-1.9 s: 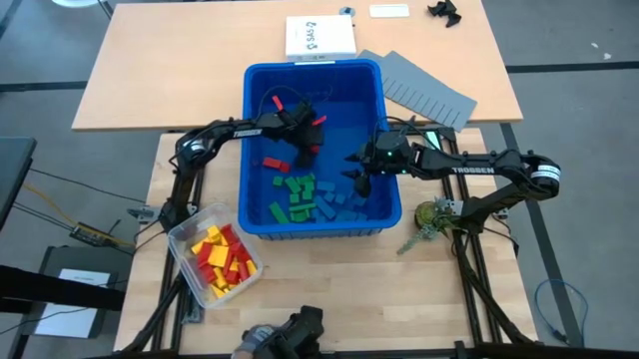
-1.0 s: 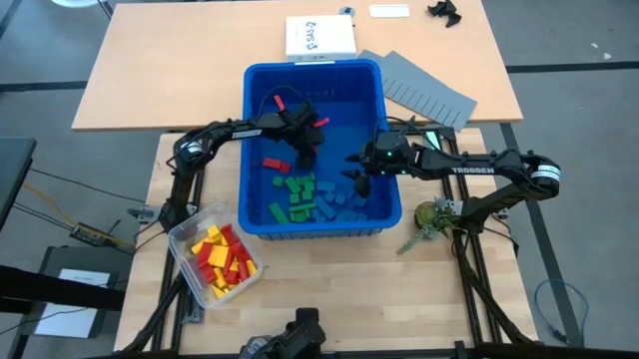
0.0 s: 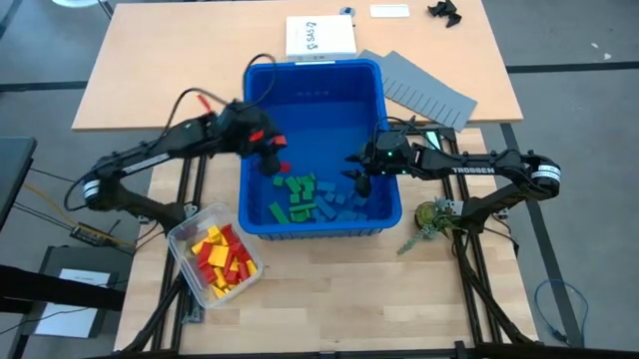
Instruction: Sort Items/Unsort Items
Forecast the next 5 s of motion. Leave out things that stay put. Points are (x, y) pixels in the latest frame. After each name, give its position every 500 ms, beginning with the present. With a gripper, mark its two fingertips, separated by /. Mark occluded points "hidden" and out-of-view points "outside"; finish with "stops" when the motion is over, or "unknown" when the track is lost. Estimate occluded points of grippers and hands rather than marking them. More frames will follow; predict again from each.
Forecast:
red block: (278, 141) hidden (235, 232) stops
small blue cube: (340, 198) (340, 198) (340, 198) (340, 198) (340, 198) (340, 198) (340, 198) (340, 198) (344, 200) hidden (341, 153)
small blue cube: (361, 216) (361, 216) (361, 216) (361, 216) (361, 216) hidden hidden hidden hidden hidden (356, 172)
long blue block: (324, 206) (324, 206) (324, 206) (324, 206) (324, 206) (324, 206) (324, 206) (325, 206) (326, 206) hidden (323, 172)
robot's left gripper: (282, 134)/(286, 143) (236, 174)/(242, 181) (220, 209)/(228, 219) (239, 180)/(246, 195) (283, 194)/(284, 212) (284, 205)/(284, 223) (279, 217)/(278, 235) (279, 222)/(279, 230) (272, 210)/(272, 217) (271, 196)/(271, 203) (269, 177)/(270, 185)
robot's right gripper: (341, 172)/(345, 160) (341, 172)/(345, 160) (338, 169)/(342, 155) (335, 176)/(338, 159) (343, 209)/(339, 188) (351, 222)/(348, 202) (356, 234)/(352, 212) (358, 229)/(356, 217) (358, 223)/(355, 211) (357, 208)/(354, 196) (358, 192)/(355, 179)

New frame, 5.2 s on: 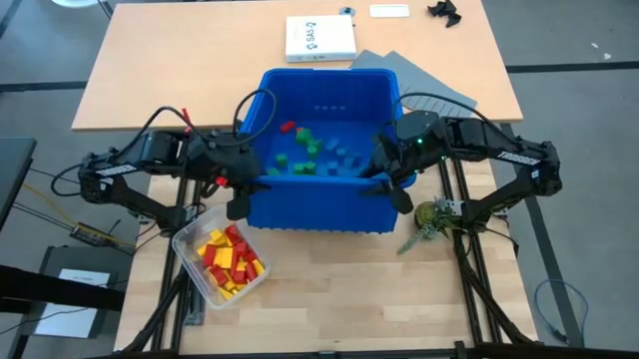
small blue cube: (341, 153) (341, 140) (341, 128) (341, 123) (341, 123) (341, 123) hidden hidden hidden (331, 115) (314, 145)
small blue cube: (356, 172) (354, 149) (351, 126) (349, 117) (349, 117) hidden hidden hidden hidden hidden hidden
long blue block: (323, 172) (323, 150) (323, 128) (323, 120) stops
robot's left gripper: (270, 176)/(270, 185) (271, 177)/(271, 185) (282, 201)/(282, 208) (287, 213)/(287, 225) (273, 177)/(274, 193) (267, 136)/(274, 152) (268, 131)/(276, 147) (269, 130)/(277, 146) (272, 132)/(280, 147) (286, 137)/(294, 152) (303, 141)/(311, 157)
robot's right gripper: (358, 191)/(355, 179) (360, 192)/(357, 180) (367, 215)/(364, 204) (367, 226)/(364, 210) (348, 175)/(350, 148) (333, 126)/(339, 107) (333, 123)/(342, 110) (336, 128)/(345, 120) (337, 127)/(341, 123) (323, 128)/(324, 122) (313, 157)/(311, 152)

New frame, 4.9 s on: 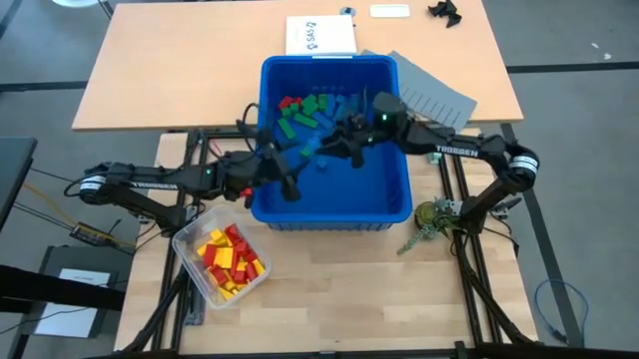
small blue cube: (315, 144) (310, 153) (308, 153) (307, 151) (309, 151) (309, 154) (283, 179) (257, 203) (221, 240) (212, 261) (213, 264)
robot's left gripper: (303, 142)/(310, 159) (310, 145)/(316, 163) (312, 147)/(316, 157) (311, 144)/(316, 158) (305, 138)/(313, 156) (311, 143)/(317, 158) (298, 146)/(304, 156) (261, 203)/(263, 212) (221, 226)/(226, 235) (235, 204)/(242, 218) (276, 155)/(284, 171)
robot's right gripper: (315, 150)/(313, 146) (310, 158)/(308, 153) (308, 161)/(306, 155) (309, 157)/(307, 152) (310, 156)/(307, 152) (308, 159)/(305, 154) (322, 157)/(315, 149) (322, 159)/(316, 150) (319, 159)/(315, 149) (317, 157)/(316, 146) (321, 148)/(323, 136)

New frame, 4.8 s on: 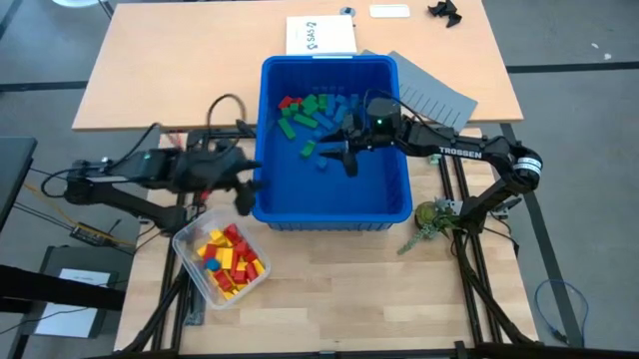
small blue cube: hidden hidden hidden hidden hidden hidden hidden hidden hidden (336, 111) (306, 144)
robot's left gripper: (262, 166)/(269, 181) (291, 137)/(300, 151) (304, 138)/(312, 151) (303, 140)/(311, 153) (303, 140)/(311, 153) (303, 140)/(311, 153) (303, 140)/(311, 153) (303, 140)/(311, 153) (304, 139)/(312, 153) (307, 133)/(316, 146) (299, 115)/(308, 129)
robot's right gripper: (318, 153)/(318, 141) (326, 137)/(330, 125) (341, 108)/(347, 98) (339, 110)/(346, 99) (345, 119)/(354, 109) (347, 129)/(353, 121) (340, 124)/(346, 117) (337, 124)/(344, 116) (337, 123)/(342, 117) (333, 116)/(337, 109) (316, 137)/(317, 127)

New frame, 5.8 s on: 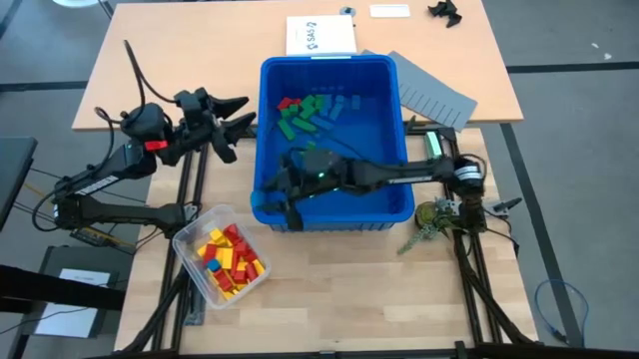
small blue cube: (258, 198) (252, 221) (245, 243) (241, 260) stops
robot's left gripper: (248, 99)/(255, 113) (250, 103)/(257, 117) (250, 106)/(257, 121) (251, 106)/(260, 121) (267, 114)/(275, 129) stops
robot's right gripper: (257, 206)/(255, 193) (228, 242)/(224, 225) (258, 204)/(254, 180) (301, 138)/(301, 116) (312, 119)/(315, 100) (311, 126)/(315, 109) (316, 130)/(321, 115) (315, 136)/(321, 123) (320, 144)/(322, 129) (330, 146)/(328, 131) (327, 143)/(329, 128)

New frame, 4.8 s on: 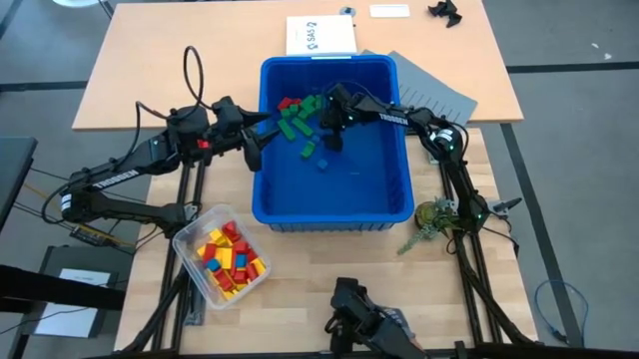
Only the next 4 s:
long blue block: hidden (326, 133) (311, 146) (286, 168) (261, 191) (237, 221) (225, 251) (229, 271) (229, 271)
robot's right gripper: (322, 139)/(323, 123) (329, 143)/(331, 133) (329, 132)/(330, 126) (298, 168)/(298, 161) (265, 201)/(264, 192) (245, 226)/(243, 217) (229, 253)/(225, 240) (258, 214)/(254, 197) (305, 175)/(303, 160)

